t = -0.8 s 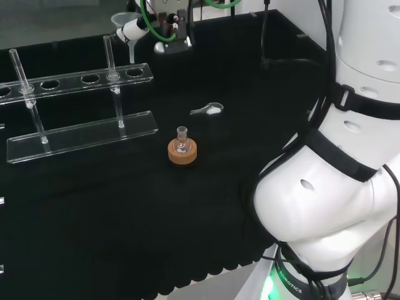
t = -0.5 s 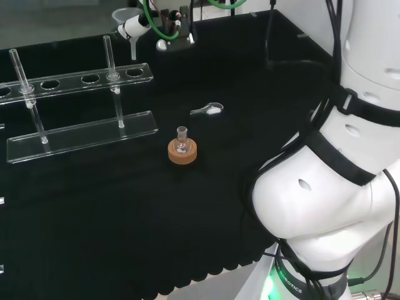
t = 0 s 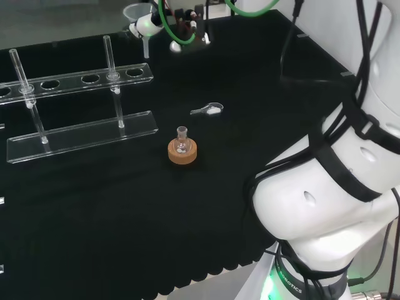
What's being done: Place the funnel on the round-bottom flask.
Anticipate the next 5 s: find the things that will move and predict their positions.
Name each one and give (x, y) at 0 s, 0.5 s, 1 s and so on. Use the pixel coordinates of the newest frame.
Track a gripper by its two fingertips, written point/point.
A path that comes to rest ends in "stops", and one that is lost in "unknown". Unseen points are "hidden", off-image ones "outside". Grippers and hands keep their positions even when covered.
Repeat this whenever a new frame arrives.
translucent plastic funnel: (141, 28) (158, 43) (169, 59) (176, 74) (177, 83) (177, 90) (176, 98) (177, 99) (180, 100) (182, 101) (181, 104)
robot gripper: (127, 32)/(136, 24) (144, 49)/(153, 39) (154, 65)/(163, 55) (161, 80)/(171, 71) (162, 89)/(172, 79) (161, 95)/(171, 87) (161, 102)/(171, 94) (162, 104)/(172, 95) (165, 104)/(175, 95) (166, 105)/(176, 97) (166, 107)/(176, 99)

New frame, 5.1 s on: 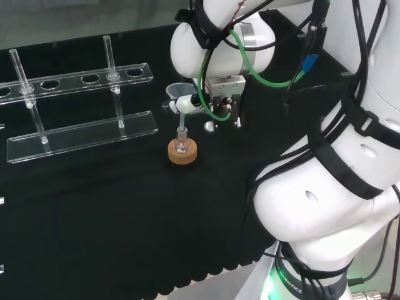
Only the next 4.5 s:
translucent plastic funnel: (181, 104) (181, 108) (180, 111) (182, 116) (182, 117) (181, 119) (181, 120) (182, 119) (181, 121) (179, 122)
robot gripper: (166, 107)/(176, 99) (166, 111)/(175, 103) (165, 114)/(174, 106) (168, 119)/(177, 111) (168, 121)/(176, 112) (167, 123)/(176, 114) (167, 124)/(176, 115) (168, 122)/(177, 114) (167, 125)/(176, 116) (165, 127)/(174, 118)

